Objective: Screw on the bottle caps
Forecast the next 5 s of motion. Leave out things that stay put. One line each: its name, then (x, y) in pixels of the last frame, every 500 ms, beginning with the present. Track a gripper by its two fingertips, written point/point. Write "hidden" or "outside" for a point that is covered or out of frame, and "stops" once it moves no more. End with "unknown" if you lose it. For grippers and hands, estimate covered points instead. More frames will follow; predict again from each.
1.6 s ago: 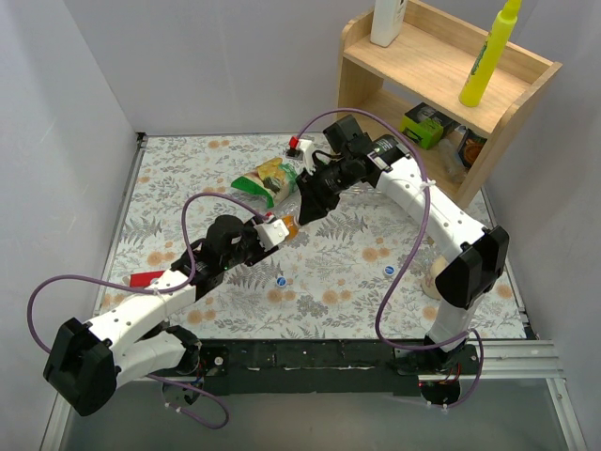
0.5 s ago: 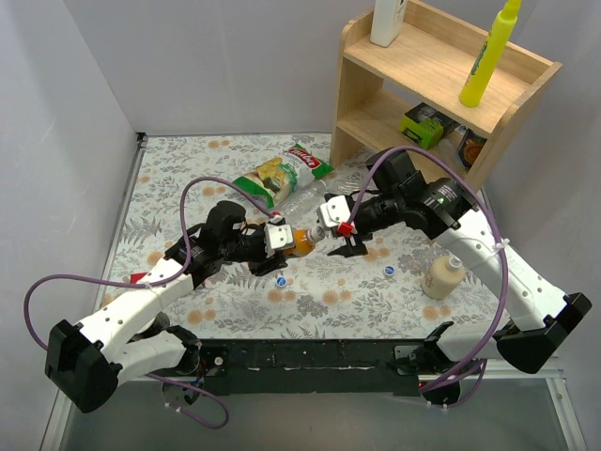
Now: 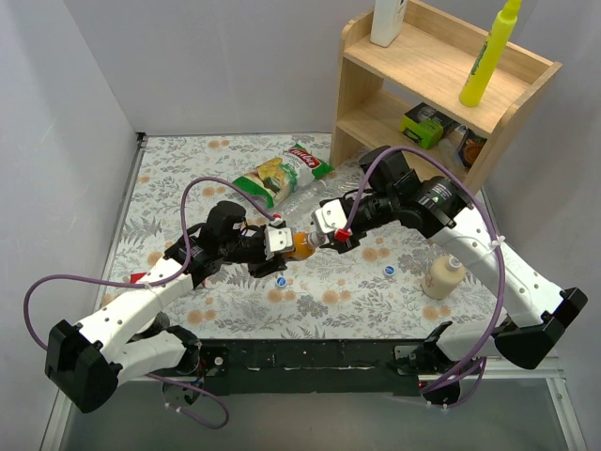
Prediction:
orange juice bottle: (283, 250) (278, 243) (274, 237) (278, 243) (283, 250) (285, 253) (280, 250) (274, 240) (281, 237) (288, 234) (292, 225)
white bottle cap: (316, 239) (308, 226) (301, 216) (309, 225) (317, 237) (319, 242) (312, 234) (304, 215) (309, 209) (315, 204) (312, 191)
robot's left gripper: (285, 252)/(287, 267) (284, 251)/(286, 266) (265, 231)/(272, 243) (267, 230)/(273, 242) (284, 252)/(286, 266) (285, 257)/(287, 271) (282, 254)/(285, 267) (269, 237)/(276, 249) (288, 228)/(293, 241) (297, 235)/(301, 248) (297, 232)/(302, 244)
robot's right gripper: (318, 246)/(310, 225) (314, 244)/(309, 232) (300, 218)/(302, 212) (303, 202)/(309, 187) (333, 257)/(322, 223) (323, 253)/(313, 229) (313, 242)/(310, 233) (302, 217)/(305, 209) (322, 222)/(317, 196) (317, 212)/(311, 187) (311, 200)/(310, 190)

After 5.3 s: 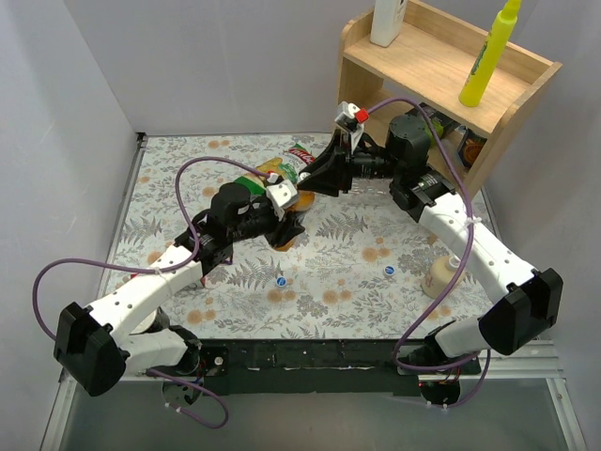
orange juice bottle: (292, 215) (288, 200) (257, 198) (247, 207) stops
white bottle cap: (304, 178) (297, 169) (254, 171) (243, 181) stops
robot's left gripper: (298, 216)/(305, 228) (263, 207)/(288, 234) (194, 243)/(223, 268) (188, 258)/(218, 283) (193, 260)/(221, 284) (195, 260)/(223, 284) (197, 262)/(225, 286) (201, 255)/(228, 281) (311, 167)/(330, 196) (299, 196)/(320, 220) (283, 200)/(304, 222)
robot's right gripper: (297, 183)/(298, 174) (290, 174)/(292, 165) (249, 175)/(251, 166) (236, 186)/(239, 177) (237, 189)/(239, 180) (237, 190)/(240, 178) (236, 190)/(240, 177) (263, 188)/(274, 162) (343, 146)/(366, 122) (381, 156)/(413, 131) (378, 159)/(408, 137)

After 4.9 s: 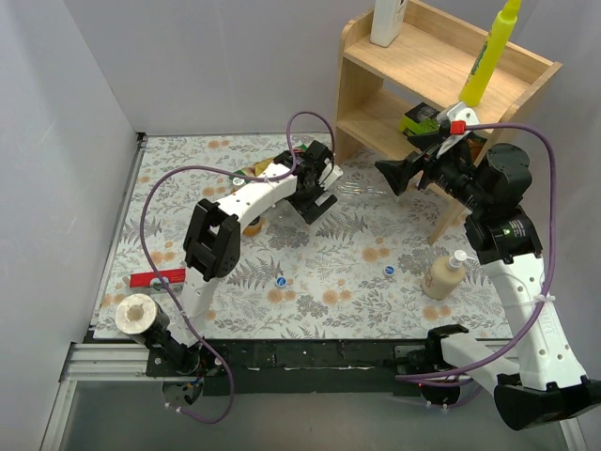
clear plastic bottle: (300, 204) (300, 204) (299, 207) (267, 177) (192, 188) (166, 200) (171, 201) (176, 202) (195, 207) (217, 226) (231, 249)
blue bottle cap: (281, 281) (281, 281) (281, 281) (281, 281) (281, 281) hidden hidden hidden hidden hidden (276, 227)
robot's left gripper: (285, 199)/(307, 221) (282, 205)/(301, 224) (288, 218)/(301, 229) (259, 193)/(275, 208) (186, 208)/(208, 213) (166, 218)/(189, 220) (173, 220)/(195, 223) (175, 221)/(197, 223) (194, 223)/(213, 230) (228, 251)/(237, 271) (238, 251)/(243, 273)
robot's right gripper: (378, 159)/(408, 137) (375, 161)/(404, 138) (375, 175)/(401, 149) (363, 203)/(378, 174) (301, 276)/(291, 250) (285, 297)/(272, 276) (282, 291)/(274, 275) (284, 291)/(277, 278) (286, 288)/(281, 280) (308, 219)/(305, 206) (282, 239)/(277, 226)

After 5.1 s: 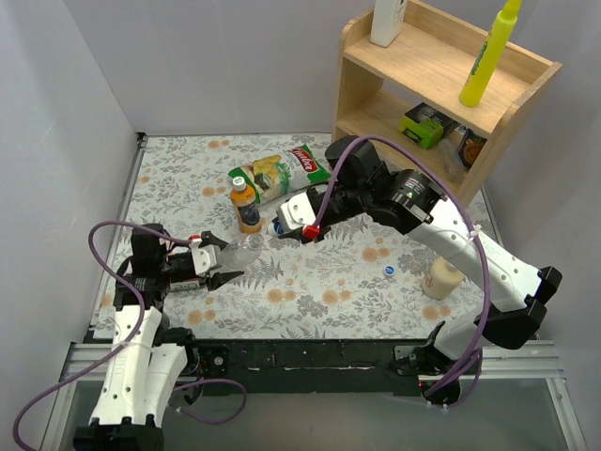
clear plastic bottle: (235, 256) (254, 249) (259, 246) (260, 246) (261, 247) (261, 249) (262, 247) (264, 247) (266, 250) stops
blue bottle cap: (276, 227) (280, 222) (287, 226) (289, 229) (288, 231) (287, 233) (283, 225) hidden hidden hidden hidden
robot's left gripper: (239, 248)/(245, 270) (260, 243)/(265, 264) (258, 241)/(263, 263) (259, 241)/(264, 263) (259, 243)/(264, 264) (261, 243)/(266, 264) (258, 244)/(268, 262) (262, 245)/(272, 261) (258, 250)/(269, 265) (259, 252)/(269, 267) (263, 252)/(273, 268)
robot's right gripper: (278, 235)/(273, 222) (278, 229)/(273, 216) (289, 234)/(284, 222) (289, 239)/(283, 226) (289, 240)/(283, 228) (286, 241)/(280, 229) (280, 231)/(277, 221) (282, 229)/(284, 221) (281, 231)/(285, 225) (281, 231)/(285, 225) (280, 238)/(289, 216)

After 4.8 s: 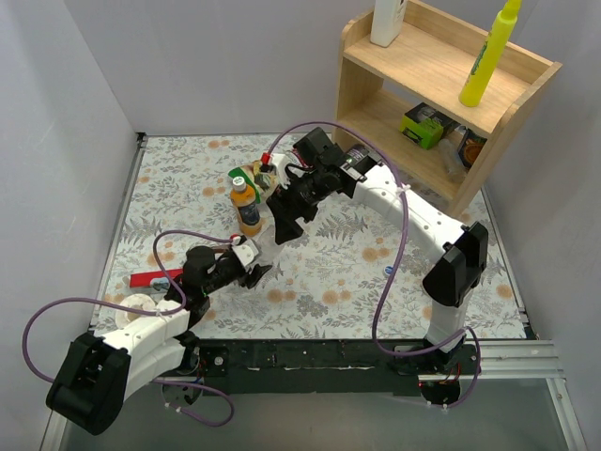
clear plastic bottle: (265, 250) (274, 258) (276, 264) (276, 265) (274, 252) (270, 242) (279, 253) (280, 258) (280, 259) (275, 244) (273, 243)
blue bottle cap: hidden (298, 241) (302, 250) (300, 253) (296, 233) (289, 221) (302, 235) (304, 244) (304, 246) (295, 220) (290, 219)
robot's left gripper: (261, 249)/(272, 264) (272, 257)/(278, 275) (274, 263)/(277, 282) (275, 262)/(278, 281) (274, 259)/(278, 278) (263, 245)/(273, 260) (272, 256)/(276, 274) (276, 260)/(278, 279) (277, 260)/(278, 279) (275, 246)/(281, 263) (269, 244)/(278, 260)
robot's right gripper: (277, 241)/(288, 221) (323, 261)/(313, 228) (314, 256)/(298, 234) (309, 260)/(296, 247) (301, 253)/(293, 244) (285, 228)/(287, 216) (318, 237)/(308, 209) (311, 250)/(297, 231) (314, 253)/(302, 240) (295, 229)/(291, 219) (298, 222)/(296, 201)

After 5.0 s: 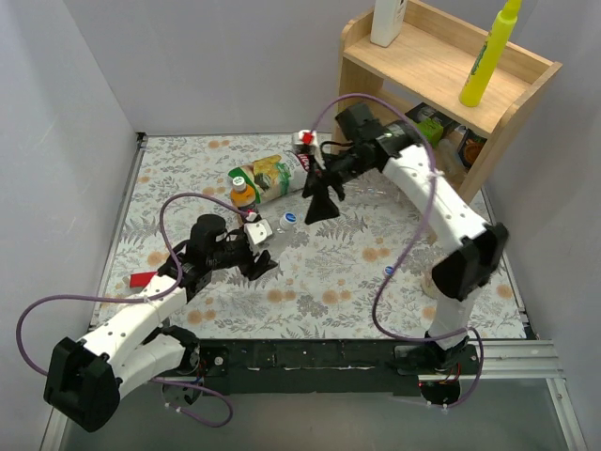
clear plastic bottle: (273, 243) (276, 264) (276, 266) (276, 264) (274, 244) (276, 239) (282, 239) (281, 233) (276, 219) (279, 232) (279, 233)
blue bottle cap: (289, 219) (298, 247) (297, 251) (296, 248) (291, 219) (290, 211) (296, 210) (293, 204) (280, 188) (284, 201) (284, 201)
robot's left gripper: (269, 247)/(277, 263) (273, 268)/(273, 287) (273, 269)/(272, 288) (274, 268)/(274, 287) (265, 252)/(274, 267) (279, 245)/(284, 264) (286, 243)/(289, 261) (285, 237)/(291, 254) (277, 227)/(286, 242) (285, 242)/(289, 259) (285, 244)/(289, 260)
robot's right gripper: (304, 222)/(301, 198) (312, 262)/(297, 238) (304, 260)/(291, 244) (302, 255)/(294, 246) (290, 223)/(291, 216) (311, 218)/(304, 191) (298, 214)/(289, 196) (288, 206)/(285, 199) (293, 188)/(297, 171) (288, 213)/(280, 191) (282, 208)/(276, 193)

